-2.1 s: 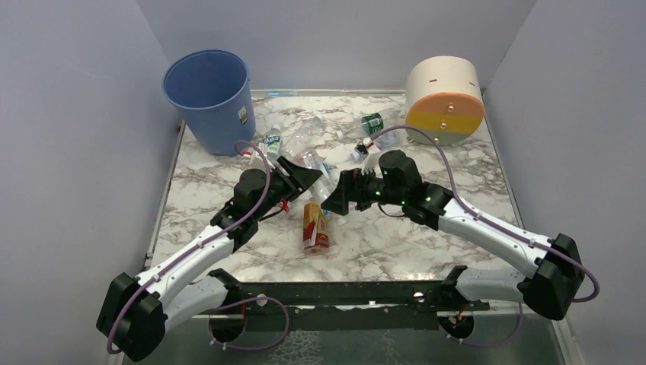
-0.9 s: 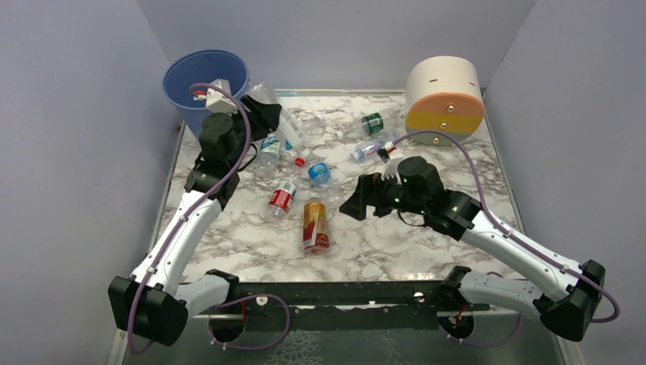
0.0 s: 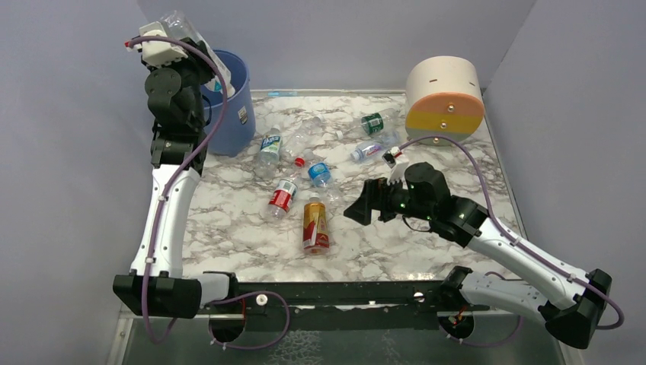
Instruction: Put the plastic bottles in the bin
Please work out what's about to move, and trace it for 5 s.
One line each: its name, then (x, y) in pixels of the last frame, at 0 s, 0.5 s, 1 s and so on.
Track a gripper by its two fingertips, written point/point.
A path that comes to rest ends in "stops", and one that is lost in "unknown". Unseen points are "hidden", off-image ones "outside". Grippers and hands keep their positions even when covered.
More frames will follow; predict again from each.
clear bottle with white label: (199, 52) (173, 62) (186, 80) (193, 90) (196, 95) stops
robot's left gripper: (181, 49)/(200, 42) (150, 52)/(168, 44) (163, 68)/(183, 57) (166, 67)/(191, 54) (197, 89)/(221, 78) (238, 146)/(259, 138) (255, 168)/(272, 162) (258, 171)/(274, 164) (259, 171)/(275, 165) stops
robot's right gripper: (345, 212)/(365, 205) (346, 212)/(367, 205) (345, 213)/(365, 206) (343, 213)/(364, 206) (339, 213)/(360, 206) (328, 219)/(349, 215) (320, 227)/(341, 224) (309, 229)/(331, 226) (306, 233)/(329, 229) (302, 240)/(324, 235) (304, 241)/(321, 237)

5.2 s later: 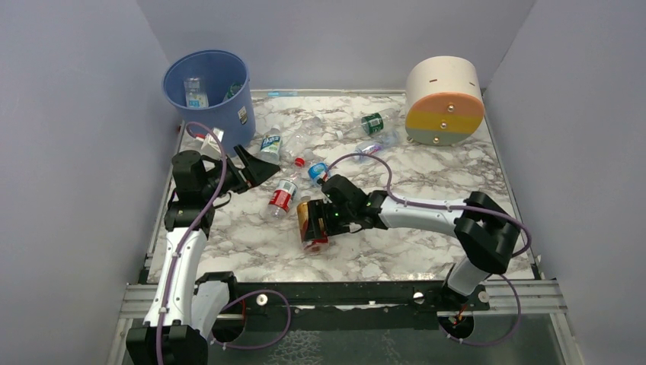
gold and red bottle: (312, 223) (313, 212) (316, 201) (317, 193) (317, 189) (317, 188) (317, 188) (317, 188) (319, 181) (314, 147) (297, 101)
robot's left gripper: (265, 173)/(280, 167) (270, 172)/(285, 165) (289, 174)/(304, 169) (297, 175)/(313, 170) (305, 177)/(321, 172) (310, 179)/(326, 175) (312, 179)/(324, 175) (313, 179)/(324, 175) (314, 175)/(326, 171) (310, 138)/(323, 134) (287, 96)/(299, 90)
robot's right gripper: (306, 238)/(322, 235) (308, 229)/(325, 224) (312, 219)/(330, 214) (314, 212)/(331, 206) (314, 209)/(330, 203) (313, 208)/(329, 202) (313, 208)/(329, 201) (312, 210)/(334, 201) (327, 210)/(349, 202) (337, 216)/(359, 209) (339, 222)/(361, 215)

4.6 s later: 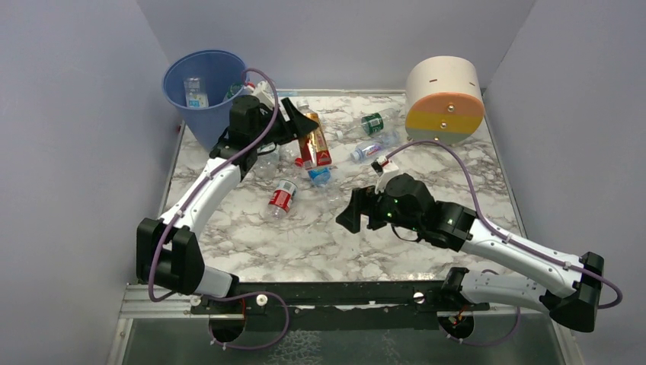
gold and red bottle: (313, 138) (293, 91) (240, 61) (216, 57) (208, 63) (200, 83) (193, 100) stops
robot's left gripper: (304, 129)/(318, 124) (284, 86)/(296, 79) (225, 48)/(236, 39) (199, 51)/(209, 40) (191, 59)/(202, 47) (191, 69)/(206, 51) (199, 86)/(217, 73) (263, 145)/(280, 138) (276, 165)/(294, 159) (290, 164)/(308, 158) (297, 166)/(317, 161)
robot's right gripper: (337, 218)/(360, 210) (339, 222)/(361, 215) (339, 226)/(360, 219) (339, 230)/(360, 223) (339, 230)/(359, 223) (342, 229)/(363, 223) (336, 234)/(358, 227) (321, 210)/(347, 200) (327, 199)/(352, 190) (322, 196)/(345, 187) (323, 200)/(342, 192)

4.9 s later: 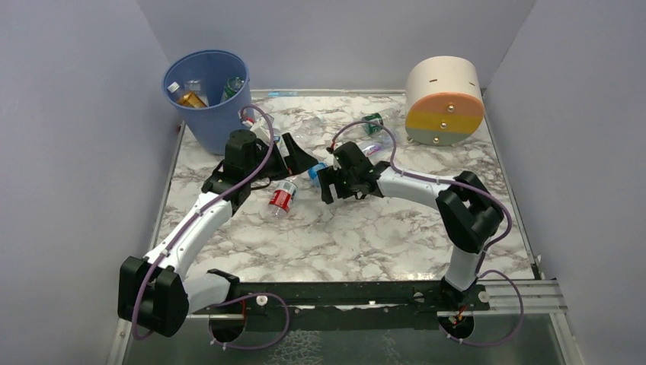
clear bottle with blue label: (323, 180) (327, 178) (330, 175) (334, 172) (336, 171) (338, 169) (334, 168) (329, 168) (325, 169) (322, 173) (320, 176)
robot's left gripper: (298, 167)/(318, 161) (296, 164)/(316, 159) (298, 162)/(317, 156) (306, 181)/(321, 172) (311, 184)/(320, 171) (314, 177)/(318, 161) stops
robot's right gripper: (322, 198)/(343, 190) (328, 203)/(345, 196) (335, 198)/(350, 192) (342, 194)/(357, 188) (348, 191)/(364, 185) (347, 194)/(362, 187) (343, 193)/(357, 186) (339, 194)/(352, 188) (336, 196)/(348, 190) (333, 199)/(345, 192) (330, 201)/(341, 194)

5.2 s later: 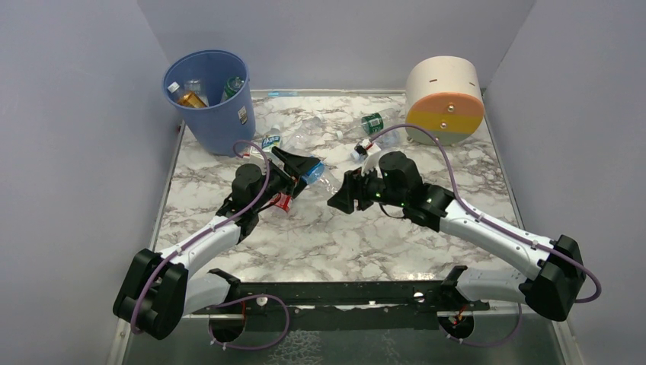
clear bottle with blue label: (319, 176) (318, 176) (318, 176) (318, 176) (318, 176) (319, 175) (323, 165) (320, 139) (285, 95) (240, 76) (203, 58)
robot's left gripper: (314, 176)/(319, 160) (315, 173)/(319, 161) (315, 172)/(319, 161) (315, 172)/(319, 162) (315, 172)/(319, 162) (315, 171)/(320, 161) (318, 160)/(322, 151) (318, 130)/(323, 121) (283, 84)/(288, 74) (237, 68)/(242, 58) (196, 51)/(203, 41)
robot's right gripper: (329, 201)/(341, 194) (328, 202)/(340, 195) (325, 204)/(342, 195) (323, 203)/(343, 191) (329, 196)/(349, 185) (336, 193)/(358, 181) (341, 192)/(364, 182) (343, 193)/(366, 183) (345, 198)/(368, 188) (345, 199)/(368, 190) (342, 203)/(364, 194)

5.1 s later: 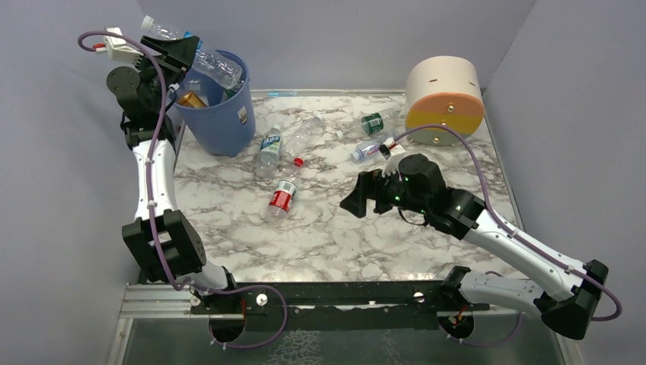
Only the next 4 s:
clear bottle with blue label: (196, 54) (198, 60) (195, 76) (192, 92) stops
robot's left gripper: (189, 46)/(196, 37) (188, 54)/(196, 44) (187, 61)/(201, 46) (174, 55)/(189, 38) (167, 58)/(186, 43) (201, 112)/(217, 98) (239, 152)/(251, 141) (248, 154)/(261, 143) (249, 154)/(262, 144)
robot's right gripper: (341, 203)/(363, 195) (337, 205)/(359, 197) (336, 206)/(358, 198) (335, 206)/(357, 198) (324, 206)/(345, 200) (303, 206)/(324, 204) (284, 195)/(305, 194) (275, 187)/(298, 187) (275, 190)/(298, 191)

